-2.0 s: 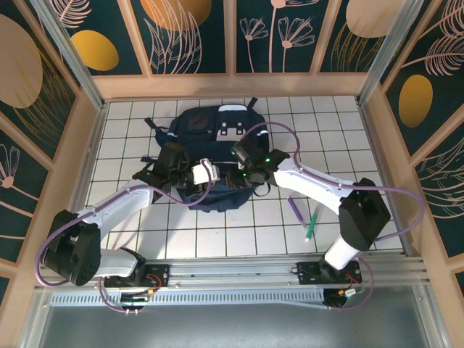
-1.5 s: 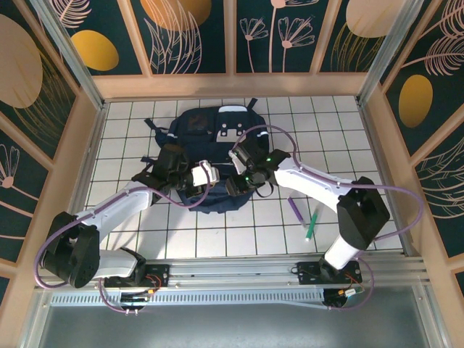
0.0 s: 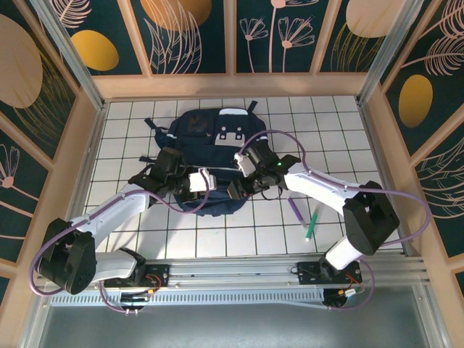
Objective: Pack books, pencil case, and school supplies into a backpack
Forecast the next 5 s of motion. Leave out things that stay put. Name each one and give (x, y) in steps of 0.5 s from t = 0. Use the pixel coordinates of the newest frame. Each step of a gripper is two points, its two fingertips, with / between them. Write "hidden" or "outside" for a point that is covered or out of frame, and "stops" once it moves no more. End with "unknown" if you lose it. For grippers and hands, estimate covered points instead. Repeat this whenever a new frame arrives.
robot's left gripper: (211, 187)/(211, 188) (210, 188)/(210, 189) (215, 180)/(211, 198) (216, 183)/(216, 186) (223, 189)/(222, 194) (223, 187)/(223, 187) (225, 187)/(225, 187) (225, 187)/(225, 187) (225, 186)/(225, 186) (225, 186)/(225, 186) (224, 182)/(224, 182)
robot's right gripper: (230, 193)/(238, 189) (229, 197)/(230, 197) (228, 192)/(228, 192) (230, 189)/(230, 189) (234, 185)/(234, 185) (235, 187)/(243, 183) (235, 191)/(240, 189) (231, 191)/(235, 190) (226, 190)/(233, 189) (232, 188)/(233, 188) (247, 179)/(247, 179)

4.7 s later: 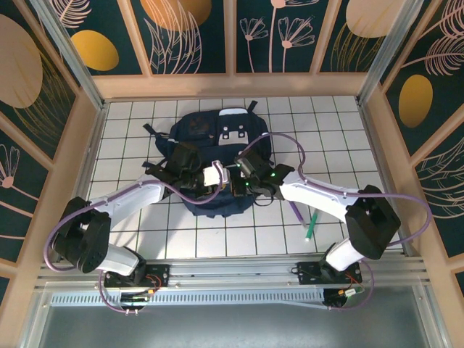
navy blue backpack: (216, 161) (214, 159) (214, 161) (218, 153) (205, 156) (199, 157) (198, 157) (198, 157) (197, 159) (207, 154) (219, 149)
robot's left gripper: (224, 184)/(224, 184) (222, 183)/(222, 183) (216, 187)/(216, 187) (207, 203)/(207, 203) (216, 171)/(216, 197) (209, 180)/(209, 183) (205, 179)/(207, 187) (202, 182)/(202, 182) (203, 185)/(203, 186) (216, 188)/(217, 193) (210, 146)/(218, 174)
robot's right gripper: (235, 185)/(236, 185) (249, 180)/(250, 180) (256, 174)/(256, 174) (275, 154)/(275, 154) (233, 172)/(233, 172) (220, 180)/(220, 180) (217, 181)/(217, 181) (220, 177)/(220, 177) (236, 170)/(236, 170) (240, 165)/(240, 165) (268, 142)/(277, 141)

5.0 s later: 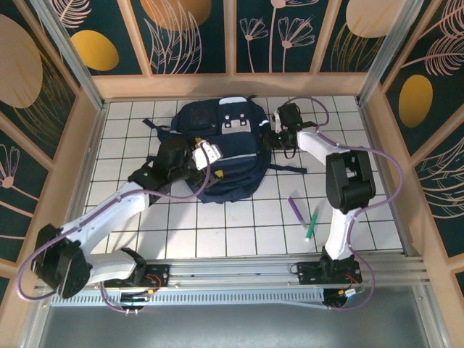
navy blue backpack: (219, 149) (219, 149) (219, 148) (220, 147) (218, 150) (219, 159) (219, 167) (219, 167) (219, 167) (211, 168) (202, 173)
robot's left gripper: (210, 145)/(217, 173) (214, 154)/(214, 175) (224, 156)/(220, 179) (232, 160)/(230, 170) (219, 169)/(219, 169) (215, 180)/(215, 180) (216, 183)/(216, 183) (216, 183)/(216, 183) (217, 179)/(217, 180) (221, 182)/(221, 182) (231, 183)/(231, 183)
robot's right gripper: (268, 142)/(277, 141) (275, 133)/(285, 132) (279, 129)/(290, 127) (278, 131)/(291, 130) (272, 148)/(292, 136) (253, 175)/(256, 158) (251, 181)/(252, 167) (252, 177)/(253, 173) (252, 179)/(252, 179) (249, 185)/(249, 185) (248, 162)/(248, 162)

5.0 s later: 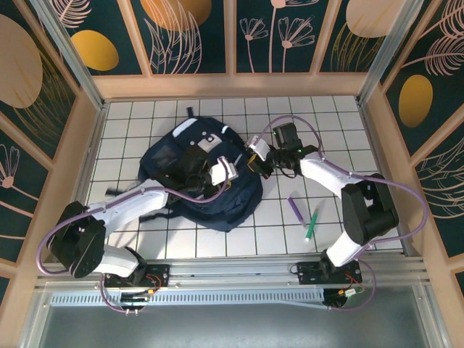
navy blue backpack: (202, 173) (205, 180) (204, 177) (205, 177) (204, 180) (202, 181) (202, 178) (210, 179) (207, 182) (204, 184) (202, 186)
robot's left gripper: (230, 183)/(230, 183) (238, 186)/(238, 187) (228, 180)/(228, 180) (235, 172)/(238, 180) (227, 149)/(236, 164) (223, 135)/(235, 154) (187, 166)/(205, 179) (198, 182)/(206, 183) (201, 177)/(211, 177) (220, 129)/(231, 139) (234, 131)/(230, 152)
robot's right gripper: (248, 162)/(248, 162) (253, 164)/(253, 164) (246, 175)/(246, 175) (241, 180)/(241, 180) (238, 186)/(238, 186) (238, 189)/(238, 189) (244, 178)/(244, 178) (250, 163)/(251, 163) (249, 164)/(249, 164) (246, 165)/(246, 165) (244, 170)/(244, 170)

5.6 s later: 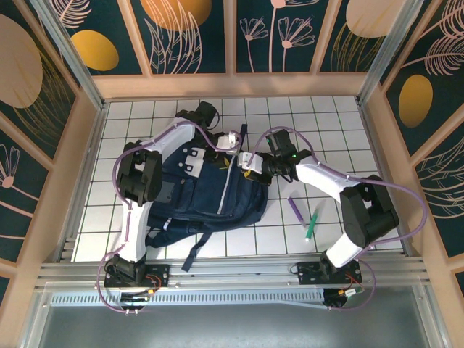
navy blue backpack: (200, 189) (199, 189) (192, 190) (191, 188) (192, 185) (201, 182) stops
robot's left gripper: (234, 155)/(228, 165) (228, 153)/(228, 153) (209, 140)/(209, 141) (207, 138)/(207, 139) (211, 135)/(211, 135) (230, 137)/(230, 146) (207, 120)/(224, 133) (176, 150)/(199, 154) (207, 162)/(223, 167) (228, 156)/(242, 160) (231, 164)/(233, 164)
robot's right gripper: (245, 172)/(245, 172) (249, 171)/(249, 171) (245, 181)/(245, 180) (228, 194)/(228, 194) (214, 201)/(220, 189) (225, 176)/(238, 171) (239, 176)/(252, 177) (242, 178)/(251, 179) (235, 176)/(239, 176) (231, 174)/(236, 173) (221, 181)/(228, 180)

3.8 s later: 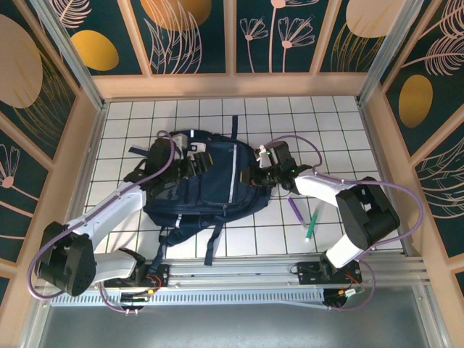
purple marker: (297, 212) (297, 212) (297, 212) (297, 212) (295, 212) (288, 211) (245, 174) hidden hidden hidden hidden
green marker: (312, 224) (312, 224) (312, 224) (312, 224) (312, 224) (312, 224) (312, 224) (312, 224) (312, 224) (307, 216) (236, 167)
robot's left gripper: (192, 160)/(210, 164) (220, 156)/(234, 161) (229, 160)/(241, 163) (229, 162)/(229, 162) (231, 161)/(231, 161) (226, 159)/(226, 159) stops
robot's right gripper: (240, 177)/(243, 178) (232, 172)/(237, 172) (222, 180)/(227, 179) (248, 177)/(270, 179) (287, 208)/(303, 214) (286, 208)/(289, 208) (244, 171)/(246, 171) (235, 165)/(248, 171) (305, 202)/(321, 215) (306, 215)/(307, 216) (234, 164)/(237, 165)

